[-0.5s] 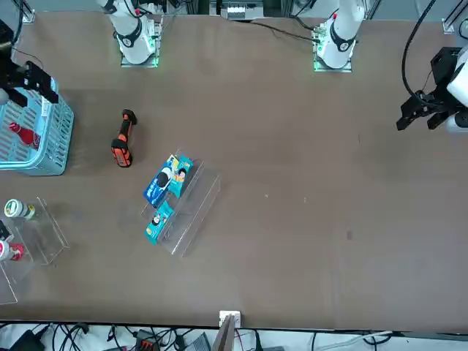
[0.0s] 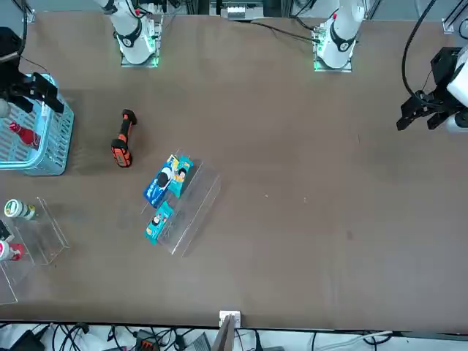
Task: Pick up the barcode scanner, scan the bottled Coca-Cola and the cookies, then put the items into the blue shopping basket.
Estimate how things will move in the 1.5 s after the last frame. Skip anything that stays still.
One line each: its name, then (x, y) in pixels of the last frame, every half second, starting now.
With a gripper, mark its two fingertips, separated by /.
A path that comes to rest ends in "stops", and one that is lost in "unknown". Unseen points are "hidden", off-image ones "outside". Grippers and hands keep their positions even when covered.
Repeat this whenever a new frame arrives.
left gripper: (61, 111)/(30, 111) (67, 120)/(37, 118) (67, 132)/(37, 129) (67, 138)/(37, 135)

